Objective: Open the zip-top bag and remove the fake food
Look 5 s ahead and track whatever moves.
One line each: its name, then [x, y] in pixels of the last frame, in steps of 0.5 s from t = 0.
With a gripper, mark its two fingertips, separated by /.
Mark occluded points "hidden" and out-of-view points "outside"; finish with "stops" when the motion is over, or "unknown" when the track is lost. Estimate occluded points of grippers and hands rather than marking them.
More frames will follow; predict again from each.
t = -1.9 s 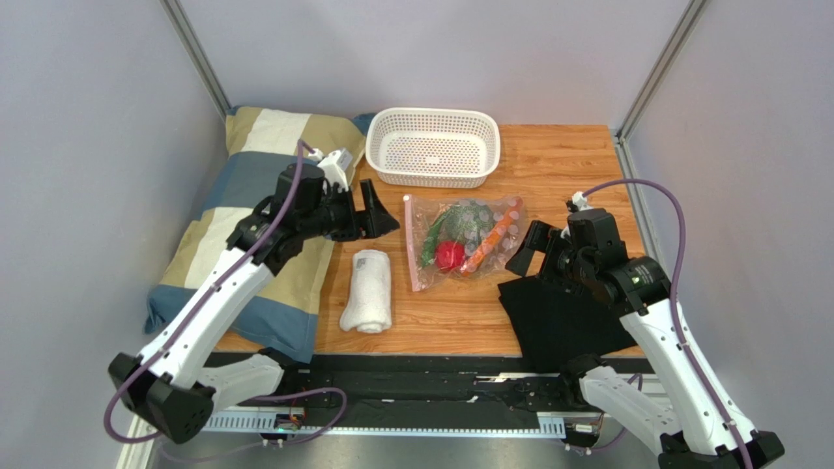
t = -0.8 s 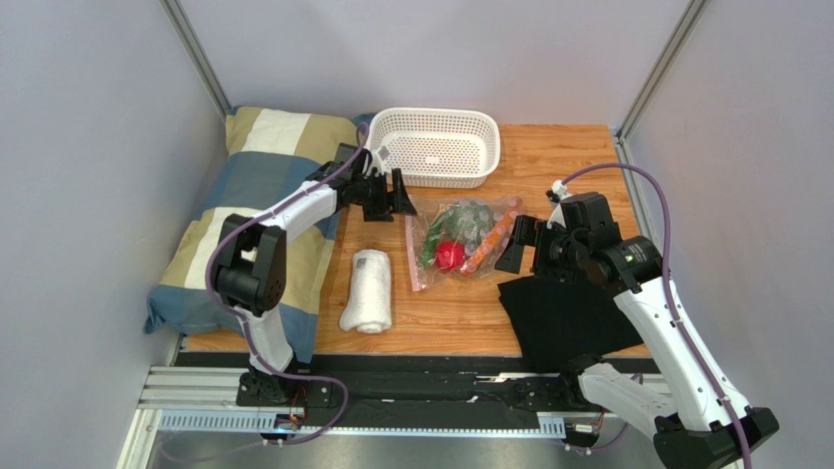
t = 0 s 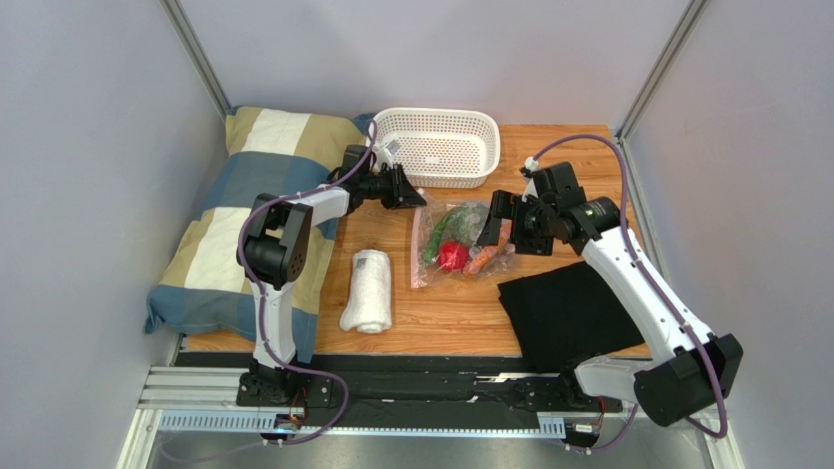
round green melon: [470, 227] [474, 226] [467, 226] [464, 228] [464, 228] [465, 228] [468, 224] [471, 232] [464, 237] stops
red tomato: [452, 257] [450, 253] [440, 253] [438, 255] [437, 257] [437, 257] [442, 250] [459, 261] [462, 267] [463, 268] [457, 274]
robot's left gripper: [424, 204]/[426, 203] [426, 197]/[426, 197] [434, 189]/[434, 189] [439, 194]/[439, 194] [427, 178]/[436, 181] [434, 181]/[434, 181] [421, 216]/[421, 216] [428, 280]/[428, 280] [438, 278]/[438, 278] [438, 279]/[438, 279] [408, 264]/[423, 262]
robot's right gripper: [480, 242]/[516, 249] [465, 195]/[490, 190] [447, 192]/[456, 179] [441, 184]/[441, 184] [441, 187]/[441, 187] [439, 187]/[439, 187] [441, 176]/[442, 176] [447, 172]/[449, 173] [449, 210]/[472, 213] [421, 245]/[440, 244] [427, 247]/[428, 247]

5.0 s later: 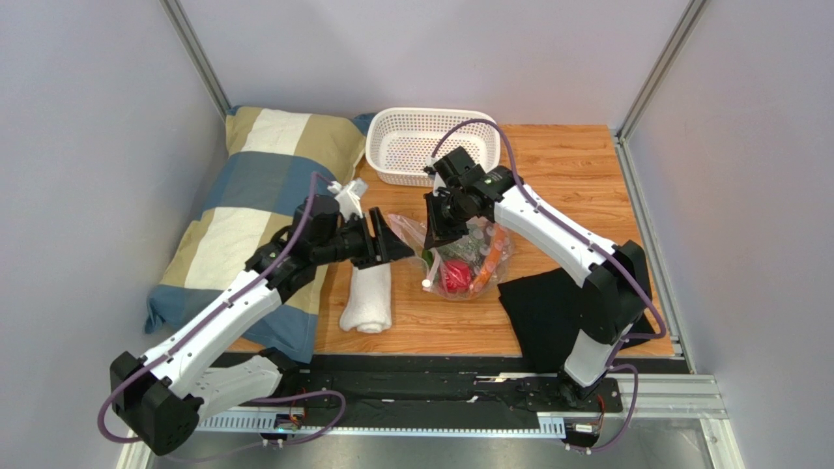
clear zip-top bag: [460, 253] [462, 252] [464, 251] [465, 264] [467, 267] [466, 268] [470, 268] [468, 267] [454, 259] stops
green chili pepper: [433, 248] [433, 247] [430, 247] [432, 261] [437, 270] [442, 278] [447, 285] [445, 283] [441, 271] [446, 268] [438, 280]
red tomato: [456, 275] [456, 273] [453, 271] [459, 283] [466, 287] [473, 289] [476, 293] [473, 289] [465, 280] [470, 278] [462, 276]
orange carrot: [490, 261] [493, 260] [490, 263] [489, 274] [493, 275] [493, 267] [494, 259] [491, 255] [469, 241] hidden hidden
robot's left gripper: [400, 257]/[415, 253] [413, 243]/[415, 241] [438, 239]/[441, 238] [422, 272]/[431, 271] [431, 281]/[443, 278] [437, 270]/[441, 269] [440, 293]/[454, 291] [452, 287]/[452, 287] [447, 272]/[450, 270] [454, 264]/[458, 261] [442, 285]/[446, 283]
robot's right gripper: [428, 246]/[428, 246] [435, 237]/[435, 237] [434, 237]/[435, 237] [445, 254]/[445, 255] [448, 265]/[449, 265] [458, 275]/[459, 275] [458, 297]/[459, 297] [464, 294]/[465, 294] [455, 289]/[455, 289] [456, 296]/[457, 296] [470, 288]/[470, 288]

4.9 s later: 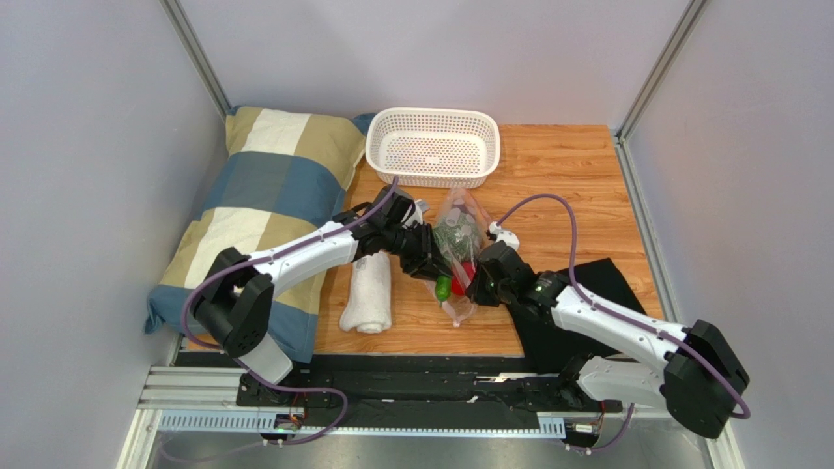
clear zip-top bag: [459, 257] [435, 248] [440, 253] [440, 254] [444, 254] [446, 254] [447, 254] [444, 253] [442, 252] [444, 247] [449, 262]
green chili pepper: [440, 276] [421, 308] [423, 208] [422, 151] [417, 148] [411, 158] stops
round green melon: [456, 236] [420, 236] [430, 243] [429, 246] [432, 246] [434, 246] [435, 246] [433, 244] [431, 244] [430, 234] [432, 248]
red tomato: [464, 278] [448, 262] [454, 267] [452, 271] [457, 270] [460, 270] [459, 267] [455, 267] [455, 266] [445, 266] [452, 281]
purple eggplant: hidden hidden hidden [417, 242] [420, 242] [421, 242] hidden hidden hidden hidden [418, 279]
robot's left gripper: [448, 278]/[452, 276] [423, 320]/[428, 320] [431, 247]/[434, 249] [428, 145]/[432, 144] [418, 145]/[422, 142] [404, 157]/[427, 146] [414, 230]/[425, 232] [418, 264]/[429, 264] [409, 277]/[423, 272] [419, 253]/[419, 253] [449, 236]/[449, 236]
robot's right gripper: [467, 292]/[468, 292] [464, 250]/[464, 250] [478, 250]/[479, 250] [470, 256]/[470, 256] [479, 253]/[480, 253] [481, 252]/[481, 252] [474, 249]/[474, 249] [468, 244]/[469, 244] [467, 242]/[467, 242] [468, 243]/[469, 243] [493, 260]/[494, 260]

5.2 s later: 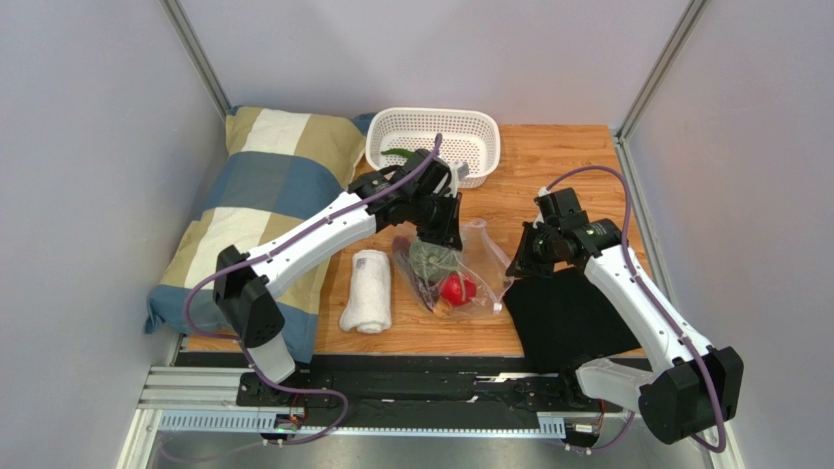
clear zip-top bag: [451, 271] [457, 259] [457, 259] [452, 261] [451, 258] [457, 258] [456, 254] [456, 243] [443, 252] stops
round green melon: [433, 258] [433, 250] [433, 250] [429, 250] [434, 258] [448, 248] [451, 244] [458, 236] [455, 173] [444, 129] [455, 134]
red tomato: [457, 289] [463, 275] [464, 275] [463, 274] [465, 280] [462, 287] [454, 283] [460, 264] [438, 231] stops
orange carrot: [431, 284] [438, 279] [438, 279] [439, 278] [437, 281] [439, 282] [437, 279] hidden [451, 266] [445, 271] [442, 273]
purple eggplant: [418, 279] [422, 274] [422, 274] [423, 275] [425, 277] [431, 279] [429, 276] hidden [440, 258] stops
robot's left gripper: [461, 246]/[461, 246] [478, 234]/[478, 234] [478, 235]/[478, 235] [473, 237]/[473, 237] [451, 226]/[451, 226] [444, 231]/[444, 231] [441, 231]/[441, 231] [426, 231]/[426, 231] [425, 232]/[425, 232] stops
robot's right gripper: [508, 273]/[509, 273] [513, 245]/[526, 247] [463, 249]/[471, 249] [443, 250]/[452, 248] [451, 251]/[452, 251] [455, 227]/[455, 227] [457, 212]/[457, 212] [455, 206]/[456, 206] [460, 148]/[461, 148] [454, 96]/[454, 96] [466, 119]/[467, 120]

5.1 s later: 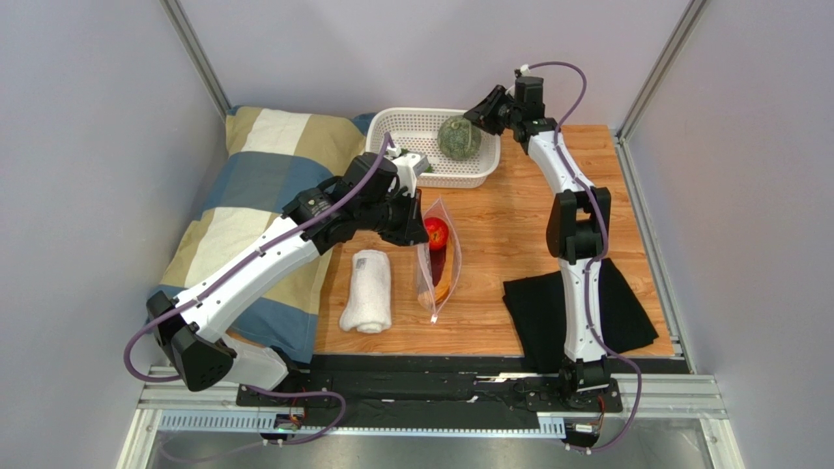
clear zip-top bag: [439, 258] [444, 257] [441, 258] [448, 272] [450, 276] [451, 279] [449, 278] [446, 274] [445, 272] stops
red tomato: [434, 233] [435, 233] [422, 242] [421, 249] [417, 252] [417, 255] [417, 256] [413, 252] [414, 248] [411, 249] [408, 256]
orange carrot: [442, 274] [442, 274] [432, 280] [437, 288] [437, 289] [439, 292] [439, 293] [435, 290] [433, 288] stops
purple eggplant: [437, 263] [434, 263] [422, 271] [422, 281] [421, 282] [422, 284] [421, 285] [417, 284] [417, 281] stops
robot's left gripper: [428, 238]/[428, 238] [436, 233]/[436, 233] [436, 230]/[436, 230] [459, 242]/[459, 242] [465, 260]/[465, 260] [473, 264]/[473, 264] [462, 260]/[462, 260] [448, 253]/[457, 255] [405, 219]/[406, 219] [414, 234]/[414, 234] [434, 248]/[434, 248]
robot's right gripper: [468, 115]/[473, 119] [486, 129]/[511, 152] [486, 209]/[502, 213] [462, 256]/[464, 256] [453, 281]/[460, 282] [450, 277]/[458, 275] [437, 276]/[439, 276] [436, 266]/[442, 265] [432, 273]/[447, 272] [425, 264]/[443, 264] [420, 265]/[440, 265]

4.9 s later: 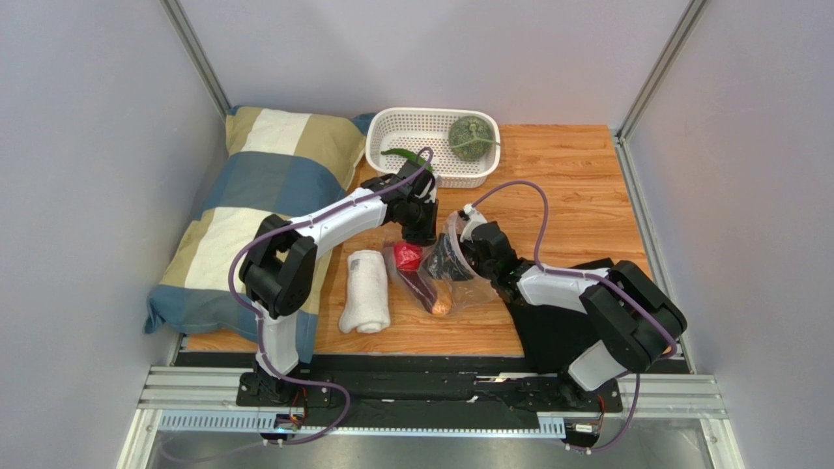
clear zip-top bag: [440, 270] [440, 270] [441, 269] [441, 266] [441, 263] [449, 266] [459, 270] stops
green chili pepper: [409, 159] [409, 159] [409, 159] [409, 159] [409, 159] [409, 159] [409, 159] [409, 159] [403, 157] [393, 154] [404, 155]
red tomato: [408, 257] [407, 254] [412, 255] [431, 255] [437, 249] [467, 237] [499, 218] [463, 142] [454, 158] [460, 165] [459, 167]
robot's left gripper: [436, 248]/[436, 248] [400, 229]/[401, 229] [394, 247]/[394, 247] [416, 261]/[416, 261] [415, 261]/[415, 261] [412, 255]/[414, 256] [407, 246]/[410, 246] [407, 244]/[409, 244] [408, 249]/[411, 249] [401, 251]/[402, 251] [403, 258]/[403, 258]
robot's right gripper: [420, 266]/[440, 266] [425, 264]/[446, 264] [423, 265]/[445, 265] [421, 261]/[444, 262] [423, 254]/[443, 255] [453, 262]/[478, 261] [489, 222]/[520, 222] [452, 149]/[478, 151] [436, 156]/[466, 157] [472, 192]/[495, 194] [516, 262]/[518, 262]

